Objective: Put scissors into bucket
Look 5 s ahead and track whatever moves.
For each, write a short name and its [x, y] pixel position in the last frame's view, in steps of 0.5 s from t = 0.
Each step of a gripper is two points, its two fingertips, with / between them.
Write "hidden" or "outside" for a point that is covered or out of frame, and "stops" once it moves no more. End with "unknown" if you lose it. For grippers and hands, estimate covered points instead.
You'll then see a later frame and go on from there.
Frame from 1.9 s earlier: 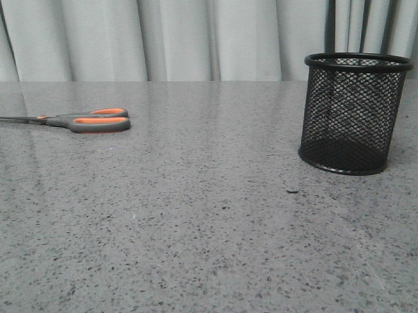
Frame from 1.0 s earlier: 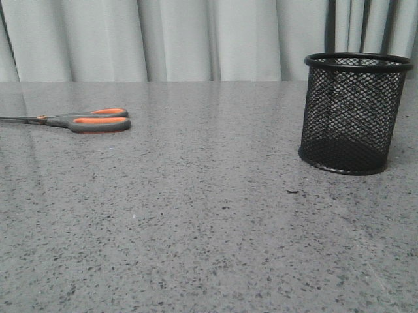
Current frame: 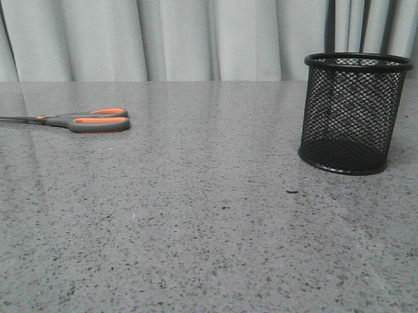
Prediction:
robot's left gripper: outside outside outside outside outside outside [30, 87]/[27, 96] [54, 114]/[47, 124] [60, 116]/[50, 127] [58, 122]/[53, 126] [51, 72]/[47, 76]

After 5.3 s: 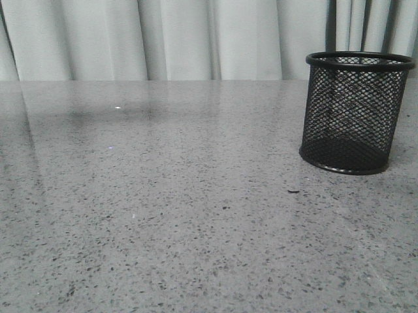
grey and orange scissors: hidden hidden hidden hidden hidden hidden hidden [354, 5] [363, 29] [373, 52] [380, 70]

